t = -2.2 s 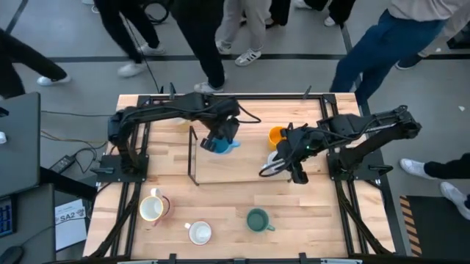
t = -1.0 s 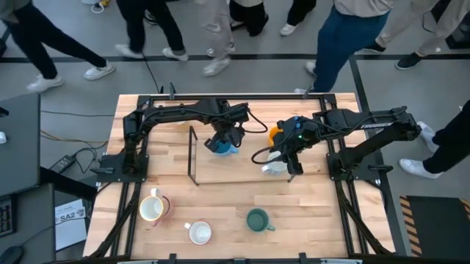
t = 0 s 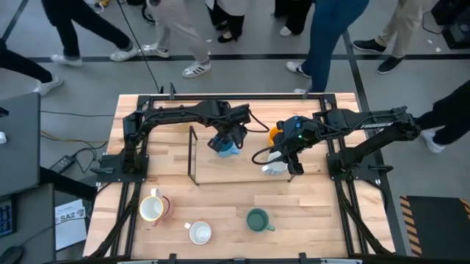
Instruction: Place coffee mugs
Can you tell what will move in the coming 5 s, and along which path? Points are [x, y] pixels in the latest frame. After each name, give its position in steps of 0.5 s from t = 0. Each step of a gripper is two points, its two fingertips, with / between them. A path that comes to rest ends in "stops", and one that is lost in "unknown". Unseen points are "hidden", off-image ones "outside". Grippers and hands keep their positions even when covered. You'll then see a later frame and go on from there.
blue mug: [225, 145] [225, 145] [225, 145] [225, 145] [225, 145] [225, 145] [226, 146] [227, 146] [234, 145] [244, 145] [251, 143]
robot's left gripper: [234, 133]/[229, 139] [224, 129]/[220, 137] [195, 133]/[193, 141] [177, 137]/[178, 145] [178, 141]/[179, 149] stops
robot's right gripper: [272, 161]/[270, 154] [270, 161]/[268, 153] [253, 146]/[252, 138] [227, 133]/[226, 126] [213, 131]/[213, 124] [217, 134]/[217, 128] [221, 138]/[221, 132] [223, 136]/[223, 135] [230, 134]/[230, 133] [241, 134]/[241, 134] [248, 133]/[249, 133]

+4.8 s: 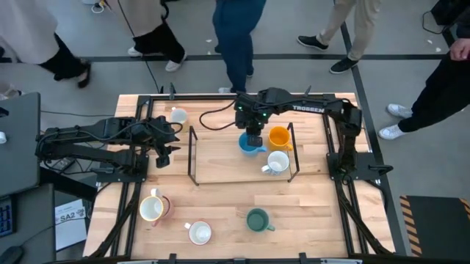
robot's left gripper: [180, 141]/[180, 148] [180, 140]/[180, 148] [180, 140]/[180, 148] [180, 141]/[180, 148] [180, 141]/[180, 148] [180, 141]/[180, 148] [180, 141]/[180, 148] [180, 140]/[181, 148] [177, 126]/[179, 134] [177, 120]/[177, 127] [179, 120]/[180, 126]
robot's right gripper: [248, 134]/[248, 134] [254, 133]/[254, 133] [254, 132]/[254, 132] [255, 131]/[256, 130] [255, 131]/[256, 129] [255, 133]/[256, 126] [252, 131]/[254, 124] [248, 128]/[249, 120] [245, 141]/[245, 133] [240, 144]/[240, 136] [240, 145]/[240, 136]

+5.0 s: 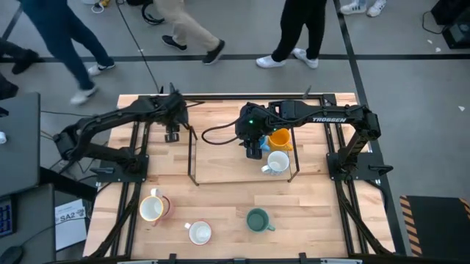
cream mug with white handle: hidden hidden hidden hidden hidden [208, 124] hidden [227, 158] stops
robot's left gripper: [179, 120]/[180, 126] [180, 124]/[181, 128] [180, 124]/[180, 125] [178, 110]/[179, 111] [189, 103]/[190, 104] [215, 141]/[216, 142] [225, 168]/[226, 169] [227, 166]/[228, 167] [230, 162]/[231, 164] [231, 162]/[234, 165] [234, 163]/[238, 168]
robot's right gripper: [240, 145]/[240, 136] [240, 145]/[240, 136] [240, 145]/[240, 136] [240, 146]/[240, 137] [251, 149]/[250, 140] [258, 148]/[257, 138] [262, 154]/[261, 145] [265, 163]/[262, 154] [267, 170]/[264, 161] stops

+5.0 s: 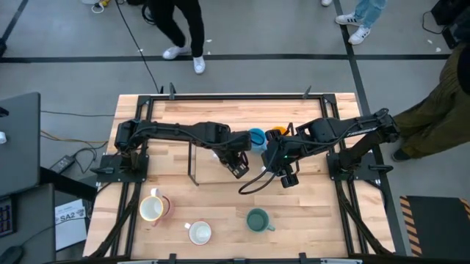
robot's left gripper: [234, 163]/[238, 168] [228, 153]/[231, 159] [194, 150]/[196, 157] [175, 153]/[176, 159] stops
robot's right gripper: [267, 170]/[264, 161] [262, 171]/[259, 161] [246, 174]/[243, 163] [224, 161]/[225, 152] [215, 168]/[218, 160] [218, 165]/[221, 157] [222, 167]/[225, 160] [223, 170]/[226, 162] [225, 167]/[226, 164] [226, 167]/[226, 166] [236, 169]/[236, 169]

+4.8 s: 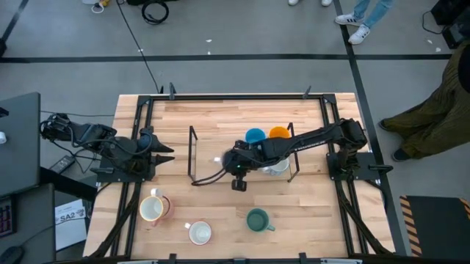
cream mug with white handle: [231, 160] [244, 162] hidden hidden hidden hidden hidden [253, 162] stops
robot's right gripper: [229, 170]/[229, 170] [244, 170]/[244, 169] [251, 170]/[251, 170] [254, 170]/[253, 169] [254, 170]/[254, 169] [255, 173]/[254, 168] [255, 174]/[254, 167] [253, 173]/[251, 166] [247, 185]/[247, 178] [257, 212]/[258, 204] [259, 215]/[260, 207]

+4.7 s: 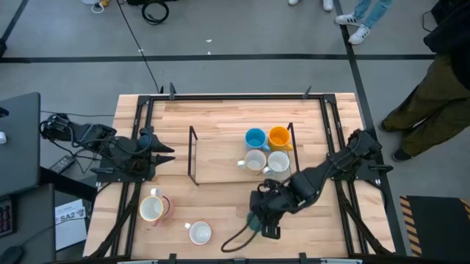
dark green mug: [258, 220] [258, 220] [258, 220] [258, 220] [256, 222] [251, 223] [243, 201] [232, 164] [225, 136] [231, 141] [232, 142]
robot's left gripper: [175, 151]/[175, 158] [175, 151]/[176, 158] [175, 151]/[176, 158] [175, 151]/[176, 158] [175, 151]/[176, 158] [170, 154]/[170, 161] [169, 160]/[169, 167] stops
robot's right gripper: [259, 218]/[260, 210] [257, 213]/[259, 205] [258, 212]/[259, 205] [257, 213]/[258, 206] [256, 210]/[257, 209] [255, 210]/[255, 210] [235, 197]/[235, 197] [223, 146]/[223, 146] [227, 122]/[227, 122] [233, 129]/[233, 129] [235, 133]/[235, 132]

